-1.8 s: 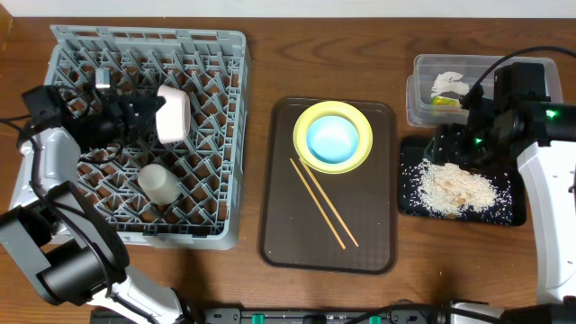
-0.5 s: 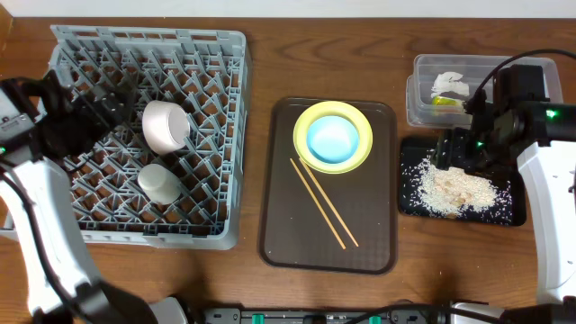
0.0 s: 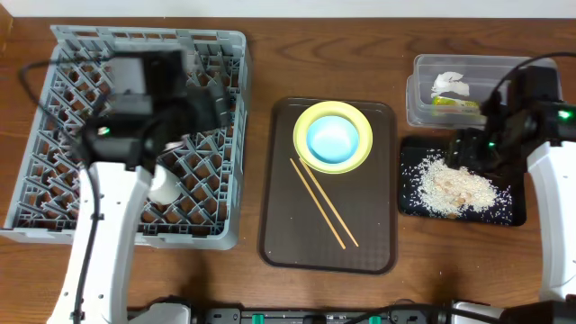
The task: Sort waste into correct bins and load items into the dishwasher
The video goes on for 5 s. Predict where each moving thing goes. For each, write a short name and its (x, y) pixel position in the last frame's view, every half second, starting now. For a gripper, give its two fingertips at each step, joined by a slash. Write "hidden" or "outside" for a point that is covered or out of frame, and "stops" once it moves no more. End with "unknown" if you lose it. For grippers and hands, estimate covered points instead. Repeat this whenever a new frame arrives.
light blue bowl: (332, 139) (332, 139) hidden hidden hidden (272, 83) (217, 63) (207, 68) (196, 72) (194, 76) (194, 81)
robot's left gripper: (191, 105)/(233, 99) (300, 93)/(340, 106) (338, 136)/(366, 153) (328, 147)/(334, 151) (332, 140)/(333, 140) (295, 82)/(296, 82) (226, 50)/(227, 49) (209, 54)/(209, 53) (195, 57)/(195, 54) (175, 67)/(174, 48) (142, 67)/(140, 45)
robot's right gripper: (446, 160)/(482, 171) (464, 164)/(501, 180) stops

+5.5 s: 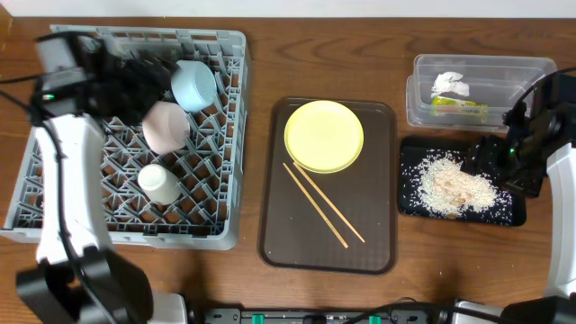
wooden chopstick: (315, 205) (315, 205) (315, 205) (315, 205) (314, 206) (311, 208) (302, 200) (266, 168) (230, 137) (219, 141) hidden
robot's left gripper: (158, 100)/(181, 72) (233, 145)/(275, 133) (282, 182)/(324, 173) (290, 213)/(322, 205) (300, 214)/(327, 209) (308, 216)/(317, 214) (308, 210)/(310, 210) (293, 186)/(295, 186) (234, 139)/(236, 139) (215, 141)/(217, 141) (212, 144)/(230, 146)

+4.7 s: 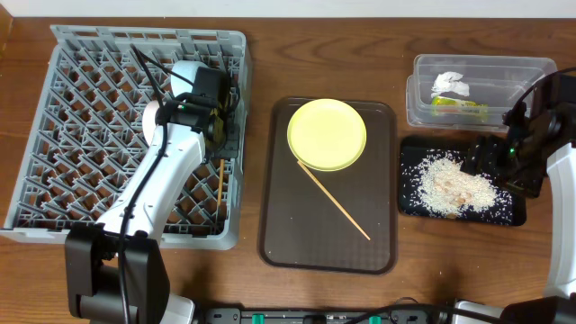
wooden chopstick: (334, 200) (334, 200) (334, 200) (332, 202) (328, 206) (320, 203) (306, 192) (293, 180) (238, 149) (225, 152) (223, 157)
robot's left gripper: (214, 145)/(222, 146) (234, 145)/(252, 143) (298, 178)/(318, 175) (315, 196)/(333, 194) (313, 197)/(330, 195) (313, 204)/(331, 203) (317, 204)/(320, 204) (293, 181)/(295, 181) (235, 137)/(237, 137) (217, 138)/(223, 139) (231, 125)/(256, 128)

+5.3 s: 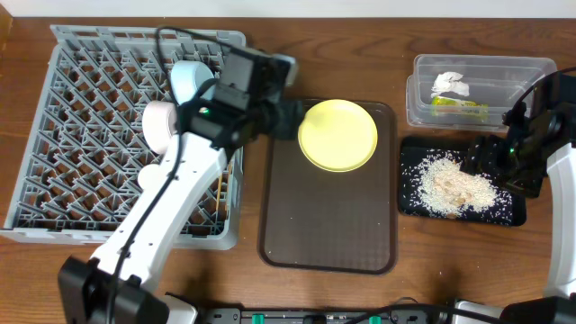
yellow plate: (337, 135) (337, 135) (332, 138) (317, 146) (310, 145) (306, 145) (292, 147) (291, 144) stops
robot's left gripper: (277, 107)/(302, 115) (332, 145)/(353, 158) (331, 173)/(347, 188) (326, 182)/(333, 189) (323, 175)/(330, 182) (329, 176)/(330, 177) (317, 176)/(318, 177) (322, 147)/(323, 148) (314, 145)/(330, 159) (305, 171)/(318, 186) (302, 175)/(306, 181)

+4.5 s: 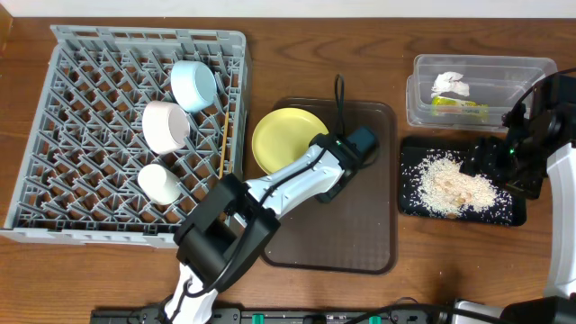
yellow plate: (291, 144) (289, 140) (279, 133) (281, 124) (276, 112) (267, 119) (255, 131) (320, 153) (337, 155) stops
robot's left gripper: (304, 171)/(318, 187) (301, 175)/(305, 180) (295, 167)/(296, 168) (300, 158)/(301, 159) (302, 144)/(303, 145) (288, 131)/(290, 132) (272, 117)/(274, 118) (266, 112)/(269, 112) (291, 127)/(309, 136) (338, 162)/(352, 182) (343, 180)/(354, 200)

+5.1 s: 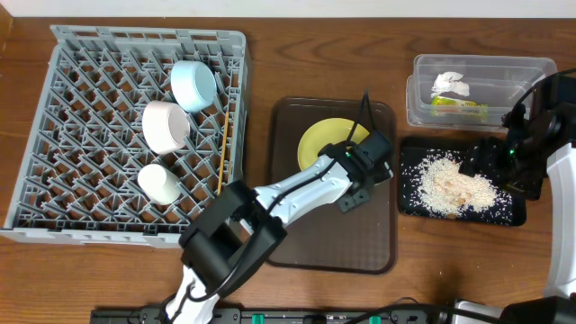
yellow plate: (337, 155) (334, 149) (309, 135) (304, 125) (287, 110) (267, 102) (252, 103) (236, 109) (230, 112) (229, 117) (229, 117)
robot's left gripper: (341, 181)/(351, 200) (341, 180)/(344, 187) (324, 166)/(325, 167) (322, 159)/(322, 161) (316, 142)/(317, 143) (290, 124)/(292, 125) (278, 113)/(280, 113) (259, 102)/(261, 102) (211, 96)/(230, 94) (186, 107)/(219, 104) (165, 172)/(209, 167)
robot's right gripper: (461, 170)/(500, 187) (461, 170)/(500, 187) (461, 170)/(500, 187) (461, 170)/(500, 187) (462, 170)/(500, 187) (461, 171)/(500, 188) (461, 171)/(500, 188) (461, 171)/(500, 188) (461, 171)/(500, 188) (449, 144)/(487, 158) (423, 131)/(470, 137)

